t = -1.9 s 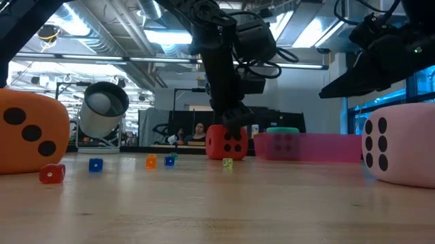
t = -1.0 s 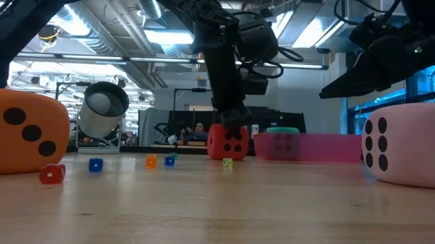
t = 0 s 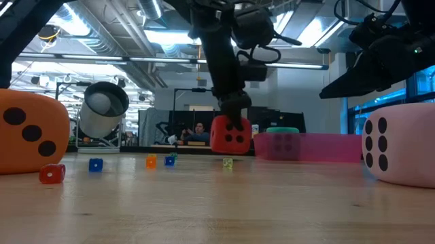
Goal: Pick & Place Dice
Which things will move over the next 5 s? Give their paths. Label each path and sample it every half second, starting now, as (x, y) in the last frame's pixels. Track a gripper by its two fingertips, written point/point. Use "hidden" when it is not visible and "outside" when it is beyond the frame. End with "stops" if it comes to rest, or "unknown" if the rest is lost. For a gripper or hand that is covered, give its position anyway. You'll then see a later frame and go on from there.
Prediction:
large red foam die: (230, 135) (247, 103) (262, 89) (274, 98) (276, 116) (276, 127) (275, 137) (274, 143) stops
robot's left gripper: (228, 119)/(229, 120) (242, 88)/(242, 90) (252, 76)/(252, 77) (261, 91)/(261, 91) (263, 101)/(263, 101) (261, 114)/(261, 114) (263, 114)/(264, 116) (258, 106)/(262, 112) (251, 72)/(255, 75) (224, 45)/(227, 42) (183, 26)/(184, 23)
robot's right gripper: (323, 93)/(320, 97) (326, 81)/(323, 88) (336, 79)/(330, 89) (335, 80)/(330, 89) (335, 81)/(330, 90) (336, 83)/(331, 91) (336, 83)/(331, 92) (337, 85)/(332, 93) (334, 80)/(329, 88) (327, 7)/(316, 24) outside/(325, 13)

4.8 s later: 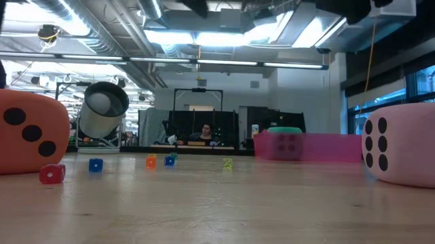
robot's left gripper: (201, 25)/(202, 22) (176, 31)/(176, 26) (180, 35)/(180, 28) (178, 29)/(176, 20) (180, 39)/(179, 30) (182, 45)/(181, 38) stops
robot's right gripper: outside/(318, 5) outside/(330, 19) (418, 20)/(375, 48) outside/(407, 76) outside/(424, 105) outside/(423, 91) outside/(423, 93) outside/(423, 112) outside/(408, 122) (433, 149)/(416, 131) outside/(422, 128)

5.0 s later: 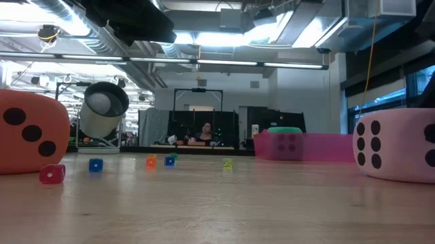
large pink foam die: (399, 145) (397, 129) (396, 109) (349, 60) (320, 55) (291, 73) (301, 100) (310, 123) (309, 133) (304, 135) (302, 136)
robot's left gripper: (182, 45)/(181, 38) (182, 45)/(181, 38) (182, 45)/(181, 38) (182, 44)/(182, 36) (183, 43)/(182, 36) (183, 44)/(183, 38) (183, 43)/(183, 39) (185, 53)/(186, 50) (188, 58)/(190, 56) stops
robot's right gripper: outside/(422, 128) outside/(427, 126) (433, 92)/(421, 83) (361, 42)/(358, 37) (326, 41)/(325, 38) (295, 60)/(295, 58) (301, 90)/(301, 88) (311, 115)/(311, 114) (308, 122)/(308, 121) (303, 123)/(303, 121) (303, 124)/(302, 123)

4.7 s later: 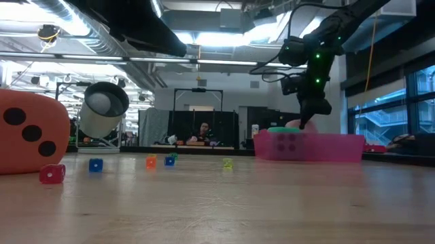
large pink foam die: (302, 135) (302, 136) (302, 139) (302, 142) stops
robot's left gripper: (188, 58)/(190, 56) (188, 58)/(190, 56) (189, 58)/(190, 55) (189, 58)/(190, 55) (189, 58)/(190, 55) (189, 58)/(190, 55) (189, 58)/(190, 55) (189, 58)/(190, 55) (188, 58)/(189, 56) (174, 60)/(173, 58) (113, 38)/(105, 24)
robot's right gripper: (302, 123)/(302, 122) (302, 125)/(302, 124) (303, 130)/(303, 127) (304, 131)/(302, 125) (302, 119)/(301, 114) (308, 119)/(308, 118) (309, 131)/(309, 130) (309, 140)/(309, 140) (311, 132)/(311, 131) (285, 66)/(285, 72) (277, 14)/(268, 38)

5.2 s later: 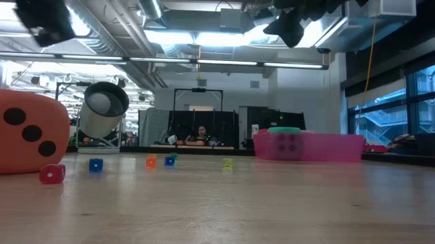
large orange foam die: (27, 131) (27, 131) (27, 131) (54, 134) (104, 135) (155, 137) (186, 138) stops
small blue die: (96, 165) (96, 165) (96, 165) (100, 165) (147, 166) (195, 166) (223, 167) stops
robot's left gripper: (72, 34)/(63, 13) outside outside (44, 140)/(30, 142) (126, 126)/(119, 128) (165, 140)/(160, 142) (152, 119)/(147, 119) (138, 64)/(131, 58) (131, 50)/(124, 43) (126, 53)/(118, 48) (131, 72)/(126, 68)
robot's right gripper: (274, 6)/(263, 31) (246, 15)/(240, 40) (230, 22)/(230, 45) (231, 21)/(231, 45) (236, 27)/(235, 50) (242, 40)/(241, 59) (243, 36)/(241, 57) (219, 38)/(220, 51) (174, 56)/(181, 65) (176, 76)/(186, 77) (185, 105)/(195, 99)

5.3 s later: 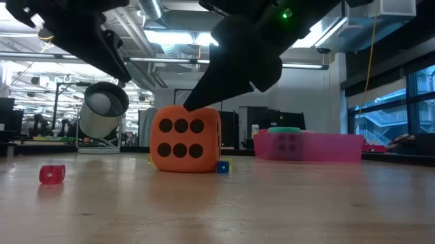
large orange foam die: (186, 138) (186, 138) (204, 139) (211, 138) (209, 139) (208, 139) (205, 139) (204, 139) (203, 139) (206, 138) (208, 138)
small blue die: (223, 167) (223, 167) (241, 167) (247, 167) stops
robot's left gripper: (139, 84)/(135, 82) (160, 123)/(156, 124) (183, 125)/(180, 126) (191, 118)/(187, 118) (195, 113)/(191, 111) (197, 99)/(192, 95) (191, 57)/(184, 46) outside (166, 1)/outside (164, 5)/outside (163, 6)/outside
robot's right gripper: (188, 106)/(197, 97) (194, 115)/(201, 106) (207, 122)/(212, 110) (214, 128)/(217, 115) (220, 135)/(220, 123) (228, 146)/(221, 127) (222, 148)/(217, 130) (221, 145)/(217, 135) (218, 144)/(215, 133) (218, 134)/(215, 126) (223, 120)/(221, 115)

